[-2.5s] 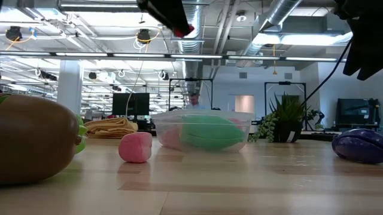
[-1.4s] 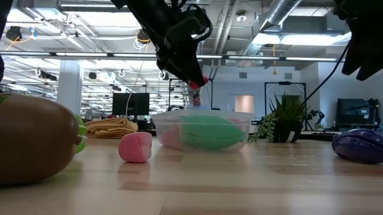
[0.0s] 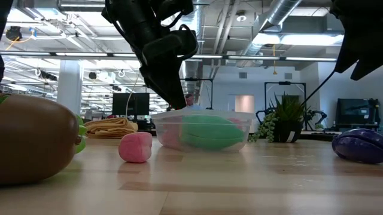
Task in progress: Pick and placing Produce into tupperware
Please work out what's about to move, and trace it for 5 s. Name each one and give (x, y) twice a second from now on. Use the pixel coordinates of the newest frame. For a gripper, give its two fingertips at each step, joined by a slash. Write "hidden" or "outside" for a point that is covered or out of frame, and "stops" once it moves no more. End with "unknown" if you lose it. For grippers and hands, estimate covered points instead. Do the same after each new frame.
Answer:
small red toy fruit: (186, 102) (179, 115) (175, 122) stops
robot's left gripper: (180, 108)/(183, 106) (193, 88)/(196, 79) (168, 29)/(165, 12) (118, 3)/outside (86, 1)/outside (87, 4)/outside (88, 6)/outside (87, 10)/outside stops
robot's right gripper: (337, 72)/(354, 79) (342, 70)/(361, 82) (347, 61)/(376, 82) (331, 49)/(366, 76) (338, 85)/outside (330, 115)/(380, 135) (325, 141)/(374, 154) (337, 145)/(382, 155) (345, 148)/outside (346, 148)/outside (342, 146)/(374, 153)

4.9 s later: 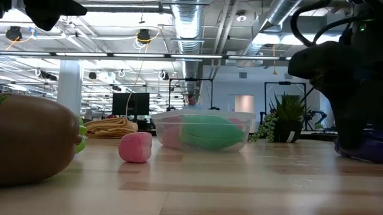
robot's right gripper: (346, 147)/(380, 154) (344, 146)/(372, 153) (339, 144)/(374, 153) (340, 145)/(373, 153) (342, 145)/(371, 153) stops

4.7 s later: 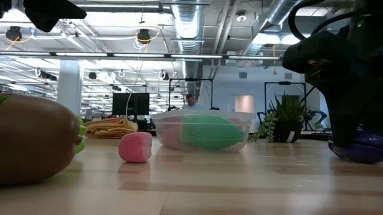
purple toy eggplant: (358, 146) (358, 146) (354, 132) (295, 89) (246, 67) (212, 60) (202, 72) (199, 92) (192, 112) (190, 116) (190, 116)
robot's left gripper: (86, 13)/outside (86, 14)/outside (86, 14)/outside (86, 14)/outside (86, 14)/outside (86, 15)/outside (87, 15)/outside (88, 17)/outside (87, 17)/outside (78, 18)/outside (62, 17)/outside
robot's right gripper: (340, 145)/(369, 153) (340, 145)/(369, 153) (334, 132)/(362, 142) (279, 85)/(301, 100) (225, 49)/(243, 67) (195, 53)/(210, 68) (190, 59)/(203, 72) (180, 83)/(195, 95) (177, 84)/(193, 98) (189, 48)/(204, 67) (287, 43)/(292, 54)

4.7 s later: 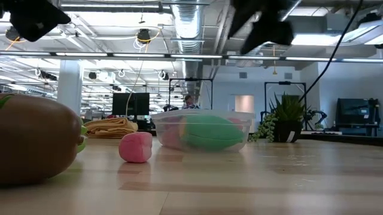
robot's left gripper: (69, 18)/outside (60, 19)/outside (42, 64)/(34, 32) (24, 88)/(13, 54) (36, 120)/(44, 97) (36, 122)/(48, 98) (38, 122)/(49, 98) (41, 124)/(51, 99) (42, 127)/(54, 93) (45, 127)/(54, 94) (38, 149)/(46, 116)
robot's right gripper: (230, 36)/(242, 54) (326, 48)/(325, 53) (369, 38)/(353, 52) (362, 4)/(343, 41) outside/(316, 25) outside/(317, 26) outside/(317, 26) outside/(316, 26) outside/(312, 28) outside/(306, 31) outside/(306, 31)

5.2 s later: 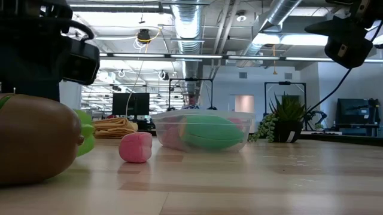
green toy starfruit: (65, 133) (67, 134) (68, 133) (69, 133) (72, 130) (89, 110) (135, 71) (171, 60) (178, 73) (180, 92) (180, 102)
robot's left gripper: (45, 151)/(54, 117) (51, 150)/(60, 119) (54, 145)/(59, 121) (57, 138)/(61, 121) (58, 137)/(62, 120) (79, 116)/(84, 98) (137, 74)/(142, 57) (170, 63)/(175, 50) (174, 71)/(179, 60) (173, 97)/(180, 89) (174, 104)/(180, 96)
robot's right gripper: outside/(306, 32) outside/(306, 32) outside/(306, 33) outside/(306, 33) outside/(306, 33) (317, 1)/(307, 36) (317, 1)/(307, 36) (316, 2)/(305, 37) (300, 12)/(294, 43) (299, 13)/(293, 43) (300, 16)/(294, 46)

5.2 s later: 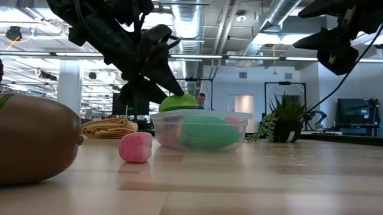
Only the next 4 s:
purple toy eggplant: (189, 118) (189, 118) (189, 118) (184, 119) (175, 120) stops
robot's left gripper: (174, 104)/(181, 94) (183, 92)/(192, 80) (198, 53)/(203, 35) (175, 44)/(178, 22) (146, 37)/(149, 13) (97, 32)/(96, 6) (71, 26)/outside (58, 26)/outside (58, 28)/(55, 3)
robot's right gripper: (300, 17)/(294, 47) (299, 16)/(294, 47) (331, 2)/(318, 40) outside outside outside outside outside outside

